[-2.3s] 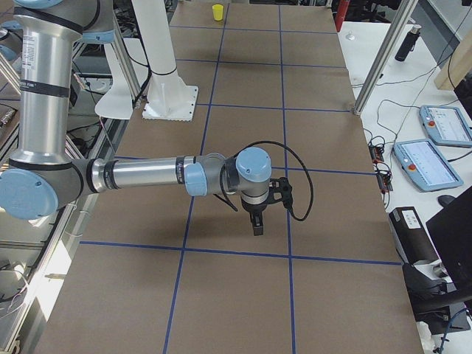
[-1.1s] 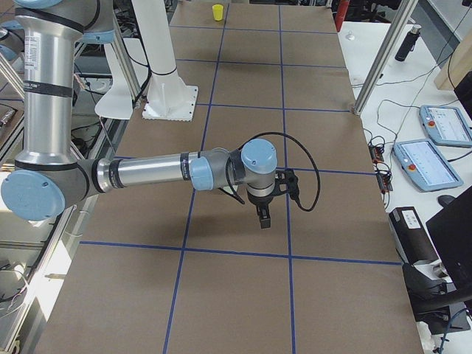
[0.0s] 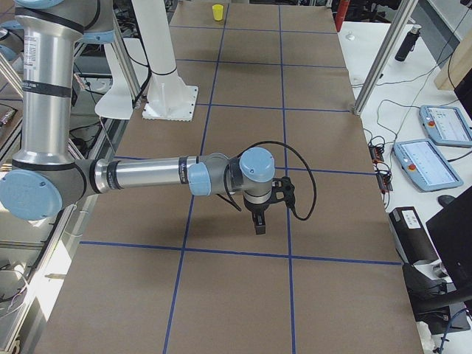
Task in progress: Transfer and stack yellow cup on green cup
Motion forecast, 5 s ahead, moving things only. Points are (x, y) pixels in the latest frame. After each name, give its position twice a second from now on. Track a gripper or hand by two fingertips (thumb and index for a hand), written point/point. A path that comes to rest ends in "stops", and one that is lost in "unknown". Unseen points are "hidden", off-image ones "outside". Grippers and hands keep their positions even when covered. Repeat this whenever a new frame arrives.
human hand: outside outside outside outside (456, 14)/(460, 24) (450, 15)/(455, 24) (445, 17)/(449, 24) (443, 17)/(447, 24) (442, 16)/(448, 23) (442, 15)/(449, 22) (444, 13)/(451, 20)
robot's left gripper: outside outside outside (240, 2)/(251, 7) (227, 6)/(239, 8) (220, 11)/(232, 12) (217, 12)/(228, 13) (215, 11)/(225, 11) (213, 9)/(223, 9) (211, 11)/(221, 10) (211, 11)/(219, 11)
robot's right gripper: (255, 204)/(259, 229) (259, 180)/(266, 202) (266, 152)/(275, 170) (263, 148)/(272, 166) (260, 147)/(270, 164) (257, 145)/(268, 162) stops

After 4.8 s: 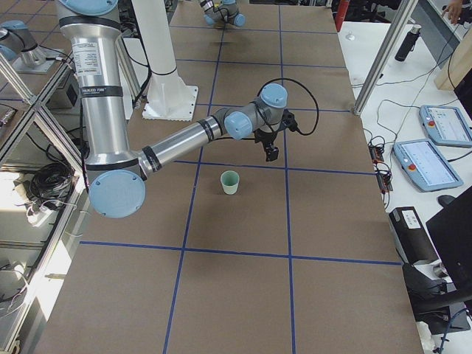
yellow cup: hidden hidden hidden hidden hidden (277, 10) (276, 27) (276, 45) (276, 62) (269, 72) (262, 83)
robot's left gripper: (211, 11)/(220, 11) (210, 8)/(217, 8) outside outside outside/(261, 3) (275, 7)/(281, 14) (288, 16)/(291, 23) (285, 41)/(285, 47) (276, 64)/(272, 70) (263, 82)/(257, 87) (260, 90)/(250, 94)
robot's right gripper: (258, 143)/(268, 159) (257, 142)/(268, 159) (257, 142)/(268, 159) (258, 143)/(268, 160) (263, 144)/(273, 161) (269, 137)/(277, 155) (269, 134)/(277, 153) (268, 127)/(273, 147) (270, 116)/(272, 136) (275, 94)/(277, 113) (278, 85)/(280, 102)

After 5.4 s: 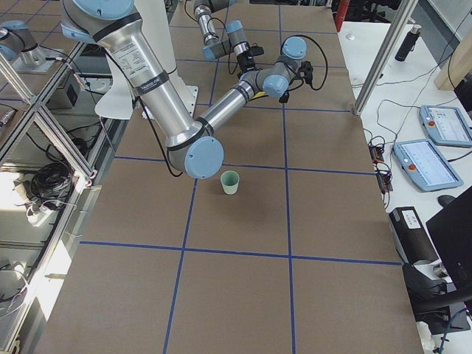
robot's right gripper: (279, 83)/(281, 100) (274, 79)/(276, 96) (269, 80)/(271, 96) (268, 83)/(269, 97) (265, 81)/(266, 95) (265, 84)/(265, 93) (267, 86)/(267, 94) (267, 86)/(267, 94) (267, 88)/(267, 93) stops

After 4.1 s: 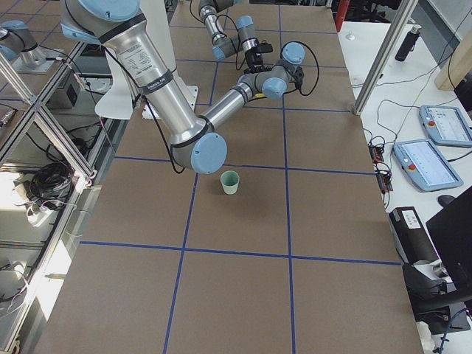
yellow cup: (260, 88) (261, 89) (261, 89) (264, 92) (269, 97) (277, 109) (287, 124) (293, 139) (267, 150) (245, 160) (242, 163)
robot's left gripper: (268, 87)/(257, 89) (268, 87)/(257, 89) (268, 87)/(257, 88) (270, 85)/(257, 87) (271, 84)/(258, 86) (273, 82)/(260, 84) (289, 72)/(279, 77) (304, 55)/(296, 62) (310, 47)/(303, 55) stops
robot's right gripper: (267, 88)/(267, 93) (267, 91)/(267, 92) (267, 91)/(267, 92) (267, 92)/(267, 93) (271, 98)/(271, 99) (290, 118)/(290, 119) (303, 128)/(303, 129) (296, 145)/(296, 146) (265, 162)/(265, 163) (246, 163)/(246, 164) (243, 167)/(243, 168)

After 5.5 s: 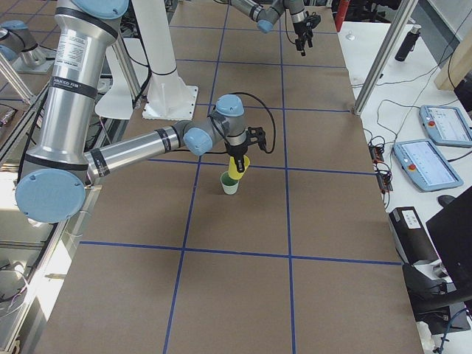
yellow cup: (238, 167) (237, 169) (236, 170) (234, 173) (229, 179) (229, 179) (230, 180) hidden hidden hidden hidden
robot's left gripper: (311, 47)/(304, 55) (311, 46)/(304, 55) (311, 47)/(304, 55) (311, 47)/(304, 55) (312, 46)/(305, 54) (318, 32)/(311, 39) (320, 8)/(314, 15) (307, 0)/(304, 7) (292, 1)/(288, 8) outside/(277, 4) outside
robot's right gripper: (241, 170)/(241, 171) (239, 171)/(239, 172) (239, 173)/(239, 174) (241, 172)/(241, 174) (240, 163)/(243, 179) (245, 163)/(247, 182) (260, 171)/(261, 191) (269, 181)/(267, 204) (272, 193)/(270, 217) (268, 212)/(267, 237) (265, 222)/(264, 248)

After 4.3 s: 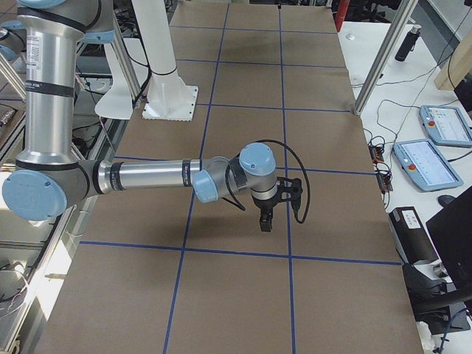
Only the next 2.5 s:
robot's left gripper: (284, 1)/(280, 7) outside outside outside stops
robot's right gripper: (271, 203)/(269, 227) (266, 221)/(266, 246) (263, 220)/(262, 246) (260, 223)/(258, 249) (258, 225)/(255, 251) (258, 208)/(255, 233)

